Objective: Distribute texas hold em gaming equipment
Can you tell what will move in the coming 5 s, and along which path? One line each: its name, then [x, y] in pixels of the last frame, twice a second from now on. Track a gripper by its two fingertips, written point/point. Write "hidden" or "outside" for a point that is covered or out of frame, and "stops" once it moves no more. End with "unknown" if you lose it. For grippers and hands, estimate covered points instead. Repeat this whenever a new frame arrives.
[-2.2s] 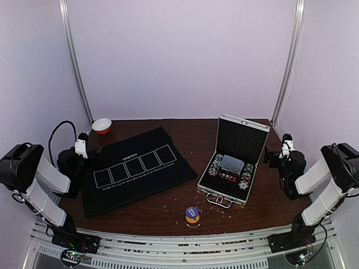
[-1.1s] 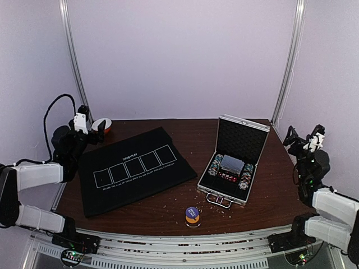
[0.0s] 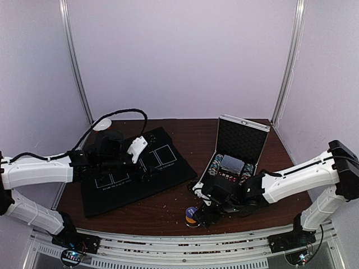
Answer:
purple small blind button: [192, 212] [192, 212] hidden hidden hidden hidden [199, 212] stops
orange big blind button: [192, 217] hidden hidden hidden hidden hidden [200, 215] [200, 215] stops
left gripper: [155, 178]/[160, 170] [153, 178]/[158, 171] [153, 178]/[158, 171] [153, 178]/[158, 171] [153, 179]/[159, 172] [153, 180]/[159, 172] [154, 180]/[160, 173] [165, 200]/[172, 194] [178, 218]/[186, 212] [189, 220]/[195, 215] [190, 221]/[197, 216]
right gripper: [200, 226]/[194, 215] [191, 225]/[187, 215] [194, 222]/[190, 213] [198, 220]/[193, 212] [199, 219]/[194, 212] [199, 217]/[195, 212] [200, 216]/[195, 212] [201, 214]/[197, 210] [202, 213]/[199, 209] [203, 214]/[200, 210] [205, 213]/[202, 210]

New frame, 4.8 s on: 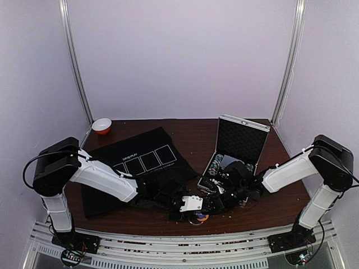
purple small blind button: [200, 212] [202, 213] [217, 203] [221, 197] [222, 196] [221, 195] [219, 190] [218, 188] [217, 188] [212, 186] [197, 182]
orange big blind button: [202, 215] [204, 216] [218, 205] [223, 201] [223, 199] [223, 198] [221, 194] [219, 192] [218, 192] [213, 190] [198, 186]
clear dealer button: [196, 219] [196, 219] [196, 219] [196, 219] hidden hidden hidden [128, 142] [129, 143] [130, 144] hidden
left gripper: [190, 221]/[196, 215] [191, 222]/[199, 216] [194, 226]/[200, 217] [196, 225]/[199, 216] [197, 225]/[200, 218] [191, 220]/[193, 215] [135, 158]/[140, 156] [129, 148]/[134, 146] [128, 146]/[134, 144] [132, 136]/[140, 130] [161, 158]/[166, 146]
right gripper: [204, 214]/[201, 210] [206, 213]/[203, 210] [221, 203]/[219, 200] [225, 198]/[222, 196] [225, 197]/[223, 195] [225, 196]/[222, 194] [223, 191]/[221, 189] [222, 190]/[219, 187] [221, 189]/[218, 187] [216, 188]/[213, 185] [202, 184]/[199, 181]

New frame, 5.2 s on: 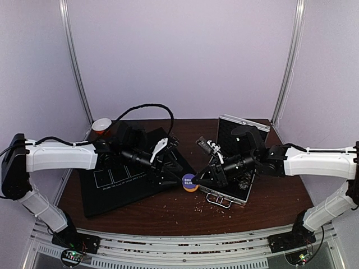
purple small blind button: [189, 181] [188, 182] [188, 182] [188, 180] [188, 178] [185, 175] [182, 166] [183, 166] [183, 169] [186, 171] [195, 177]
orange big blind button: [190, 184] [188, 185] [188, 185] [189, 182] [189, 180] [186, 179] [183, 170] [183, 170] [185, 172] stops
left gripper: [180, 183]/[182, 169] [187, 183]/[185, 179] [187, 184]/[185, 180] [187, 184]/[185, 180] [187, 182]/[185, 178] [185, 183]/[182, 177] [182, 181]/[179, 171] [183, 180]/[181, 173] [185, 180]/[184, 177] stops
right gripper: [194, 183]/[192, 180] [192, 184]/[190, 182] [192, 184]/[189, 181] [192, 183]/[190, 180] [193, 181]/[191, 179] [190, 179]/[188, 176] [188, 170]/[186, 167] [188, 170]/[186, 167] [189, 172]/[187, 170] [190, 175]/[187, 172] [190, 176]/[187, 173]

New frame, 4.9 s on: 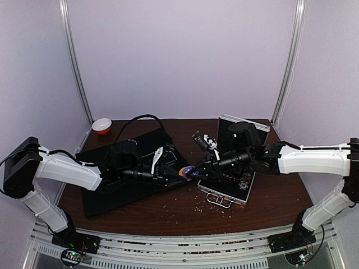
purple small blind button: [190, 172] [221, 198] [223, 199] [223, 200] [223, 200] [223, 201] hidden [181, 166] [180, 172] [185, 170] [187, 170]
orange big blind button: [186, 173] [188, 173] [171, 163] [167, 163] [166, 163] [166, 165] [159, 161] [128, 159] [114, 170] [108, 177] [103, 186]
left gripper: [187, 181]/[184, 177] [187, 180]/[185, 177] [171, 169]/[169, 167] [167, 169]/[164, 166] [166, 169]/[164, 166] [166, 171]/[164, 168] [159, 167]/[157, 164] [130, 166]/[129, 163] [116, 176]/[115, 173] [111, 184]/[108, 180] [106, 191]/[103, 188]
right gripper: [190, 177]/[187, 173] [190, 175]/[186, 171] [233, 181]/[230, 169] [232, 192]/[223, 181] [228, 201]/[219, 194] [227, 203]/[218, 197] [224, 199]/[218, 194] [187, 169]/[185, 166] [184, 171]/[181, 168] [189, 169]/[186, 166] [191, 166]/[188, 163]

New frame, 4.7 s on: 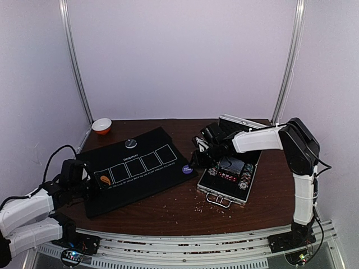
orange big blind button: [105, 181] [100, 191] hidden hidden [91, 204] stops
left gripper: [108, 187]/[105, 183] [104, 196]/[101, 192] [97, 204]/[97, 199] [88, 209]/[93, 202] [79, 201]/[85, 190] [89, 162]/[95, 154] [104, 144]/[105, 133] [109, 146]/[113, 136] [111, 147]/[115, 137] stops
right gripper: [191, 168]/[188, 165] [191, 165]/[187, 161] [190, 163]/[187, 159] [190, 163]/[186, 159] [188, 162]/[183, 156] [186, 164]/[178, 152] [220, 165]/[211, 155] [225, 169]/[216, 160] [219, 171]/[209, 163] [214, 173]/[204, 166] [213, 177]/[202, 169]

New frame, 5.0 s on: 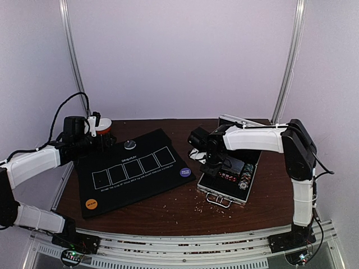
small stack of poker chips: hidden hidden hidden hidden hidden hidden hidden [200, 153] [185, 166] hidden hidden
left gripper: [112, 147]/[116, 138] [112, 147]/[116, 138] [113, 148]/[117, 139] [113, 148]/[117, 139] [113, 148]/[117, 140] [113, 148]/[117, 140] [113, 148]/[117, 140] [116, 147]/[120, 139] [164, 171]/[170, 165] [180, 176]/[185, 168] [182, 176]/[186, 169]
right gripper: [213, 177]/[202, 170] [213, 179]/[203, 172] [213, 179]/[203, 172] [213, 179]/[203, 172] [212, 180]/[203, 173] [212, 178]/[203, 171] [211, 172]/[204, 165] [203, 158]/[198, 153] [187, 170]/[181, 165] [183, 172]/[178, 167] [182, 172]/[177, 168]

